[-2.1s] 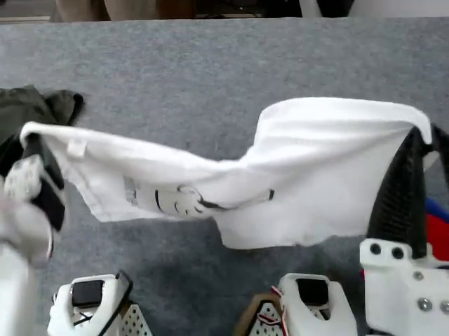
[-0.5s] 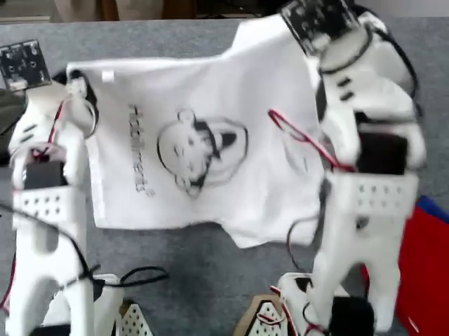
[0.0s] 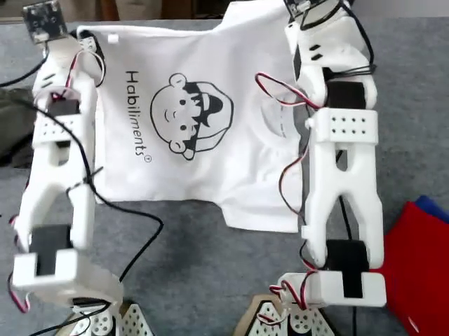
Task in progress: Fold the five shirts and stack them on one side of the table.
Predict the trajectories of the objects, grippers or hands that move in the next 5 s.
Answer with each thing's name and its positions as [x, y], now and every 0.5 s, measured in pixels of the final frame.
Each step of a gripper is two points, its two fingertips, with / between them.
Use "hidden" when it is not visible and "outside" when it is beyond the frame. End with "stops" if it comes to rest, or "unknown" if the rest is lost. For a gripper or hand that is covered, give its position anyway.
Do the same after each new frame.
white printed T-shirt: [206, 119] [206, 143] [208, 162] [209, 164] stops
left gripper: [86, 32]/[81, 34] [97, 90]/[92, 91] [114, 146]/[109, 147] [113, 173]/[108, 175] [112, 179]/[100, 180] [109, 156]/[92, 158] [110, 129]/[95, 132] [129, 143]/[117, 148] [115, 144]/[106, 145] [126, 116]/[115, 119] [134, 174]/[119, 176]
right gripper: [303, 21]/[309, 20] [293, 71]/[298, 69] [291, 146]/[297, 143] [291, 200]/[297, 196] [289, 221]/[311, 189] [288, 203]/[319, 159] [284, 168]/[311, 137] [271, 140]/[290, 127] [273, 138]/[287, 129] [279, 122]/[295, 112] [267, 162]/[285, 150]

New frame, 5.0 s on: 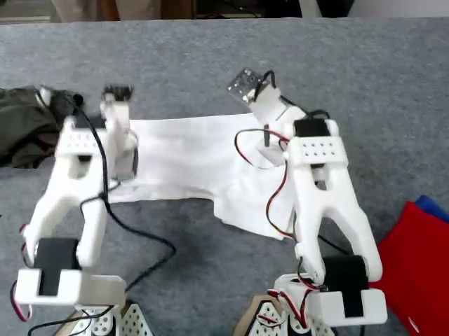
white printed T-shirt: [208, 167] [208, 168] [208, 168] [206, 166] [202, 166] [202, 166] [202, 166] [199, 165] [197, 165] stops
left gripper: [134, 174]/[119, 176] [123, 187]/[113, 188] [120, 177]/[108, 179] [120, 197]/[110, 198] [114, 188]/[102, 190] [114, 173]/[98, 174] [107, 171]/[98, 172] [103, 169]/[95, 170] [99, 167]/[92, 168] stops
right gripper: [267, 162]/[285, 150] [269, 155]/[286, 143] [268, 153]/[281, 144] [267, 147]/[277, 141] [270, 132]/[283, 124] [271, 143]/[286, 135] [275, 173]/[290, 164] [267, 198]/[281, 182] [259, 223]/[272, 201] [254, 230]/[265, 209] [252, 225]/[260, 212]

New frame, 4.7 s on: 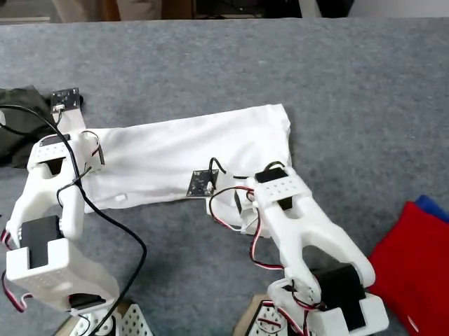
white printed T-shirt: [196, 165] [195, 165] [189, 161] [180, 155] [179, 155] [179, 155] [179, 155] [179, 155] [182, 155] [198, 150] [219, 145]
left gripper: [97, 166]/[91, 167] [97, 166]/[91, 167] [97, 166]/[91, 167] [97, 166]/[91, 167] [97, 166]/[91, 167] [110, 164]/[93, 166] [114, 169]/[86, 172] [104, 180]/[80, 181] [106, 178]/[97, 178] [147, 148]/[141, 149] [224, 145]/[219, 144]
right gripper: [252, 228]/[263, 209] [253, 223]/[259, 214] [246, 191]/[249, 185] [233, 140]/[236, 135] [229, 129]/[237, 120] [262, 132]/[274, 123] [292, 141]/[306, 133] [308, 158]/[322, 152] [312, 173]/[325, 168] [316, 186]/[330, 181] [319, 184]/[332, 179]

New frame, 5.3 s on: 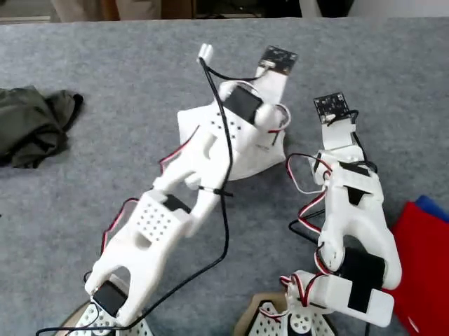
left gripper: [270, 144]/[265, 141] [279, 144]/[266, 141] [223, 104]/[209, 105] [198, 108]/[187, 109] [190, 117]/[181, 118] [184, 115]/[176, 116] [187, 109]/[178, 110] [192, 118]/[185, 118] [192, 102]/[177, 106] [198, 120]/[179, 120] [202, 129]/[186, 128]
right gripper: [321, 182]/[334, 177] [321, 182]/[334, 177] [321, 174]/[335, 170] [299, 158]/[312, 153] [286, 150]/[297, 145] [274, 132]/[286, 126] [258, 106]/[269, 100] [256, 107]/[264, 104] [260, 104]/[275, 97] [272, 134]/[287, 129] [262, 162]/[282, 160]

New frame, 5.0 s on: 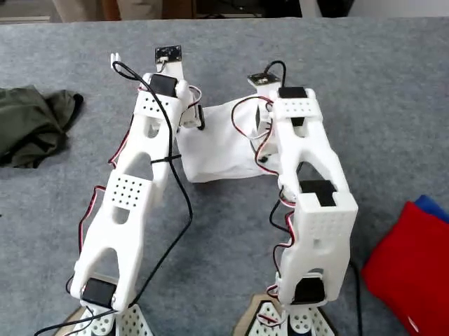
white printed T-shirt: [231, 139] [233, 138] [237, 137] [279, 134] [386, 196] [428, 237] [421, 242] [415, 247] stops
left gripper: [202, 129]/[186, 128] [201, 127]/[195, 126] [204, 124]/[199, 123] [243, 120]/[237, 118] [338, 170]/[333, 167] [405, 234]/[400, 230] [413, 222]/[398, 221] [389, 203]/[367, 206] [239, 155]/[218, 161] [88, 106]/[69, 116] [6, 140]/[0, 148]
right gripper: [262, 162]/[282, 160] [262, 160]/[270, 158] [268, 158]/[275, 156] [316, 153]/[323, 153] [427, 232]/[432, 236] outside outside outside outside [298, 196]/[314, 190] [274, 171]/[288, 166]

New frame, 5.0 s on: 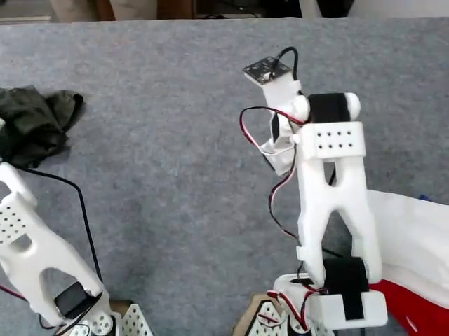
olive green shirt: [29, 127] [32, 125] [91, 130] [126, 143] [160, 155] [167, 158] [178, 153] [227, 142] [248, 140] [256, 140] [257, 140]
left gripper: [6, 140]/[0, 148] [29, 122]/[24, 126] [137, 125]/[131, 127] [95, 127]/[79, 138] [53, 128]/[27, 148] outside outside [112, 157]/[79, 183] [161, 159]/[141, 174] [181, 153]/[173, 158] [156, 141]/[152, 146]
right gripper: [274, 171]/[288, 166] [272, 171]/[286, 166] [313, 171]/[326, 167] [276, 167]/[289, 162] [239, 163]/[252, 156] [181, 158]/[190, 152] [215, 129]/[221, 126] [280, 124]/[286, 121] [306, 119]/[312, 117] [316, 107]/[327, 107] [319, 95]/[335, 96]

